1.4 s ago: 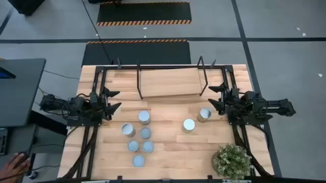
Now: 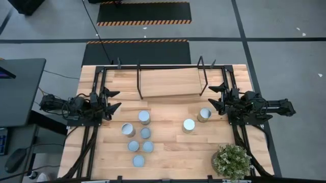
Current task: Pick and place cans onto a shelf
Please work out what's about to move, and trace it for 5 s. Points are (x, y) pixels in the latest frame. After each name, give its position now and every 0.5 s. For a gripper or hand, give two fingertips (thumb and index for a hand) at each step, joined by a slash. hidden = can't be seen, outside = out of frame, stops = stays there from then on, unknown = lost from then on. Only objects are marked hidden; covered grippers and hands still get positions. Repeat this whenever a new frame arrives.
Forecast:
robot's right gripper: (208, 99)/(208, 87) (208, 99)/(208, 87) (210, 96)/(213, 83) (211, 83)/(215, 74) (207, 87)/(211, 76) (194, 97)/(197, 86) (192, 105)/(196, 93) (193, 108)/(200, 97) (199, 110)/(207, 102) (199, 115)/(207, 106) (204, 119)/(212, 110)

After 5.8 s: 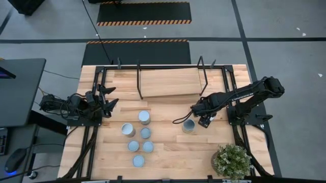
yellow-green labeled can: (208, 117) (199, 108) (193, 95) (188, 84) (189, 82) (190, 79) (190, 74) (190, 71) (190, 70) (190, 69) hidden
hand on the right: outside outside outside outside outside (206, 181)/(213, 173) (208, 178)/(216, 167) (209, 176)/(218, 164) (210, 177)/(219, 166) (212, 178)/(222, 169) outside
robot's right gripper: (205, 120)/(210, 111) (198, 113)/(202, 102) (188, 94)/(188, 83) (189, 86)/(188, 76) (190, 84)/(189, 72) (191, 80)/(191, 68) (191, 76)/(192, 65) (192, 73)/(193, 62) (192, 74)/(193, 63) (192, 71)/(194, 59) (179, 94)/(181, 82)

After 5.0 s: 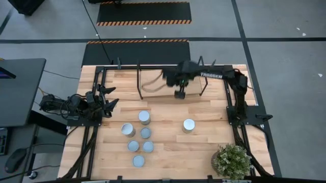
yellow-green labeled can: (188, 126) (189, 126) (190, 127) (193, 129) (196, 131) (199, 134) hidden hidden (189, 105) (190, 90) (191, 84)
robot's right gripper: (179, 94)/(181, 82) (177, 115)/(182, 104) (184, 121)/(190, 110) (191, 132)/(195, 120) (193, 137)/(195, 124) (192, 137)/(195, 124) (196, 138)/(199, 126) (196, 133)/(198, 122) (187, 111)/(188, 101) (188, 94)/(189, 85) (190, 90)/(191, 79)

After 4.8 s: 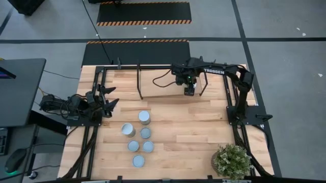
robot's right gripper: (189, 91)/(190, 81) (191, 87)/(192, 75) (193, 86)/(193, 74) (189, 83)/(190, 70) (167, 96)/(167, 83) (154, 114)/(152, 99) (141, 120)/(138, 106) (139, 125)/(135, 111) (143, 125)/(139, 112) (145, 121)/(142, 111) (153, 104)/(151, 93)

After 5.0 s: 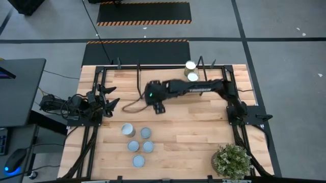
blue labeled can: hidden (169, 71) (173, 70) (177, 70) (180, 70) (180, 70) hidden hidden hidden hidden (180, 70)
hand on the right: outside (179, 180)/(186, 170) (190, 174)/(194, 164) (193, 174)/(199, 163) (195, 175)/(202, 163) (191, 177)/(199, 166) outside outside outside outside outside
robot's left gripper: (116, 87)/(119, 98) (117, 88)/(120, 98) (117, 88)/(120, 98) (117, 88)/(120, 98) (117, 88)/(120, 98) (117, 88)/(120, 98) (117, 88)/(120, 98) (117, 88)/(120, 98) (117, 88)/(120, 98) (123, 96)/(124, 106) (126, 106)/(126, 116)
robot's right gripper: (153, 104)/(151, 93) (164, 76)/(165, 67) (169, 74)/(171, 65) (176, 75)/(178, 65) (178, 75)/(180, 64) (174, 72)/(176, 60) (176, 74)/(178, 61) (179, 73)/(181, 61) (174, 73)/(175, 61) (163, 97)/(162, 84) (162, 117)/(161, 104)

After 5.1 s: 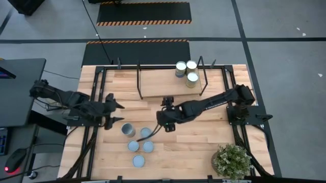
pale labeled can: (128, 130) (128, 130) (128, 130) (135, 127) (142, 123) (148, 120) (153, 118) (160, 118) (161, 118) (162, 117) (162, 115)
robot's left gripper: (124, 109)/(124, 119) (115, 120)/(116, 129) (121, 124)/(123, 133) (128, 123)/(130, 132) (139, 120)/(141, 129) (144, 117)/(146, 125) (147, 116)/(149, 121) (152, 116)/(153, 121) (152, 118)/(152, 123) (145, 116)/(146, 121) (144, 119)/(144, 123)
robot's right gripper: (162, 119)/(161, 106) (162, 123)/(161, 110) (161, 122)/(160, 109) (165, 121)/(164, 108) (171, 120)/(170, 107) (173, 116)/(173, 103) (175, 112)/(177, 99) (167, 118)/(168, 105) (161, 123)/(161, 110) (156, 124)/(155, 110) (157, 122)/(157, 109)

